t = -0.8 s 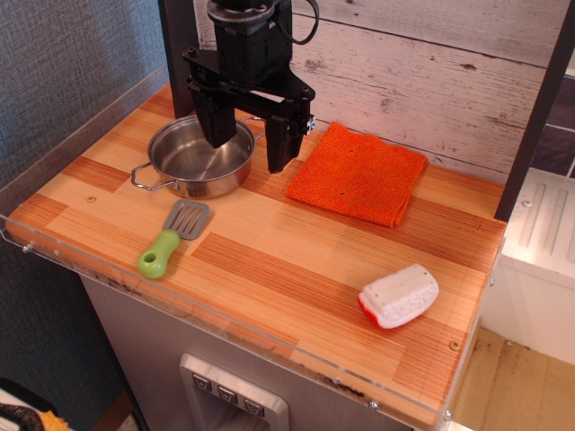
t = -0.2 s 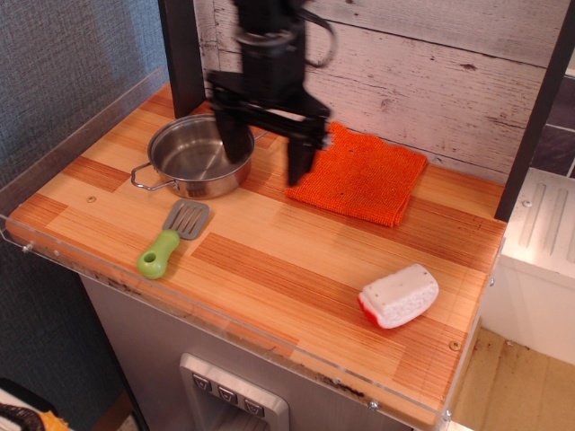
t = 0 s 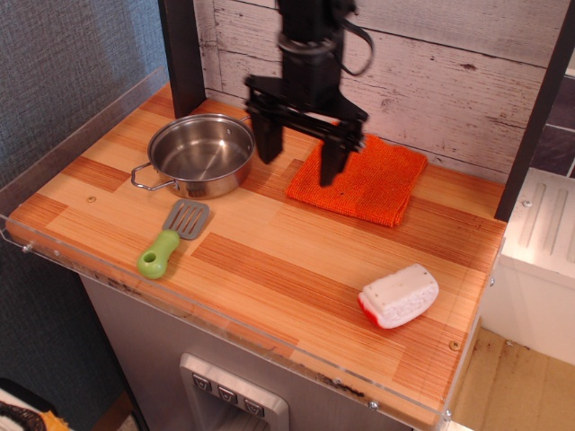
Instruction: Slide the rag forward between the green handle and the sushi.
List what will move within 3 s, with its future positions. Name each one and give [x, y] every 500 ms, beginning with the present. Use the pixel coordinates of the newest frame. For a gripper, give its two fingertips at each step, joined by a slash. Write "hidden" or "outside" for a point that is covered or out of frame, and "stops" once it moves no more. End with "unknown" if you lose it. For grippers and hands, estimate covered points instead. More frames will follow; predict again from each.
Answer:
orange rag: [358, 175] [358, 175] [355, 174] [336, 199] [305, 236] [279, 264] [279, 264]
black robot gripper: [270, 161]/[327, 184] [305, 173]/[359, 196] [309, 178]/[360, 200] [288, 202]/[337, 226] [255, 236]/[304, 264] [229, 250]/[280, 281] [231, 213]/[288, 243]

